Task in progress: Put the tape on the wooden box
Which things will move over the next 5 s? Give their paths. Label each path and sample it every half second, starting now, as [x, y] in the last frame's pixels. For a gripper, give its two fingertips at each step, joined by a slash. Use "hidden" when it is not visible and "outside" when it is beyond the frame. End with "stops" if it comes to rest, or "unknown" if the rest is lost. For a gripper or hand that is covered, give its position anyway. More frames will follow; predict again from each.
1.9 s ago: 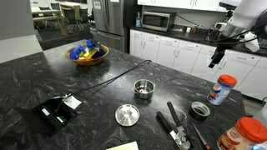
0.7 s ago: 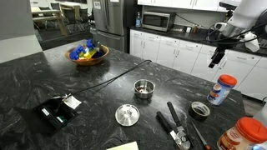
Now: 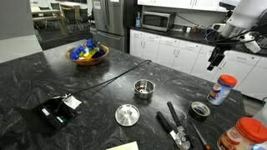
gripper: [209, 62]/[209, 70] [207, 69]/[211, 77] [206, 69]/[211, 78] [206, 86]/[219, 99] [205, 88]/[219, 101] [210, 94]/[221, 108] [212, 93]/[218, 107] [212, 95]/[218, 108] [204, 100]/[206, 112] [205, 102]/[204, 113] [201, 105]/[199, 117]

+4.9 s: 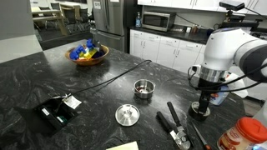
black tape roll: [199, 111] [199, 111] [196, 108] [193, 105] [181, 103] [166, 102] [152, 103] [138, 121] [126, 138] hidden hidden
gripper: [202, 105]/[200, 116] [198, 110]/[194, 121] [193, 114]/[191, 121] [191, 112]/[191, 113] [192, 100]/[192, 101] [181, 93]/[181, 94] [153, 114]/[154, 116] [133, 131]/[134, 133] [134, 148]/outside [133, 148]/outside outside

